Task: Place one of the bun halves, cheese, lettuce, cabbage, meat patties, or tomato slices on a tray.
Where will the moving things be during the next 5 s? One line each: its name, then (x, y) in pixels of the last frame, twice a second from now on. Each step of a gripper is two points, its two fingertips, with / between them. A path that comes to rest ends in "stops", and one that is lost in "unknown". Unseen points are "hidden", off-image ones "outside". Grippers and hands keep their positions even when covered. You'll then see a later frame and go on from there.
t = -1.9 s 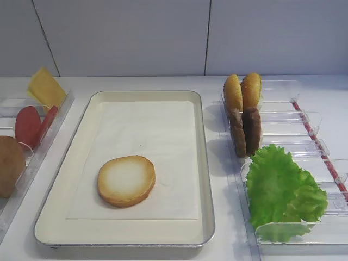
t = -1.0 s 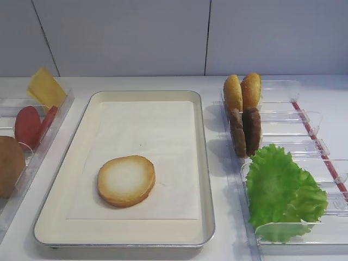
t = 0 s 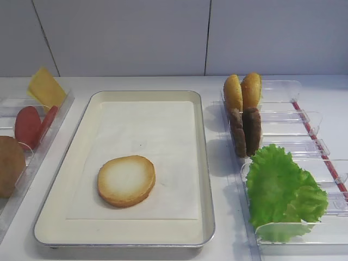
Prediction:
green lettuce leaf: (273, 188) (273, 188) (273, 188) (273, 188) (270, 178) (262, 152) (176, 158) (95, 169) (105, 175) (118, 177) (125, 176)
robot's right gripper: outside (290, 168)/(321, 177) (274, 177)/(299, 185) (269, 175)/(289, 182) (280, 171)/(283, 172) (271, 134)/(273, 135) (179, 140)/(181, 141) (92, 149)/(96, 149) (104, 156)/(107, 156) (129, 157)/(132, 157) (116, 164)/(146, 154)

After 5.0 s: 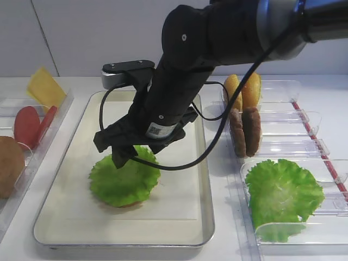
robot's right gripper: (118, 164)/(143, 155) (126, 162)/(160, 145) (171, 92)/(207, 81) (274, 52)/(317, 47) outside outside outside outside outside outside outside

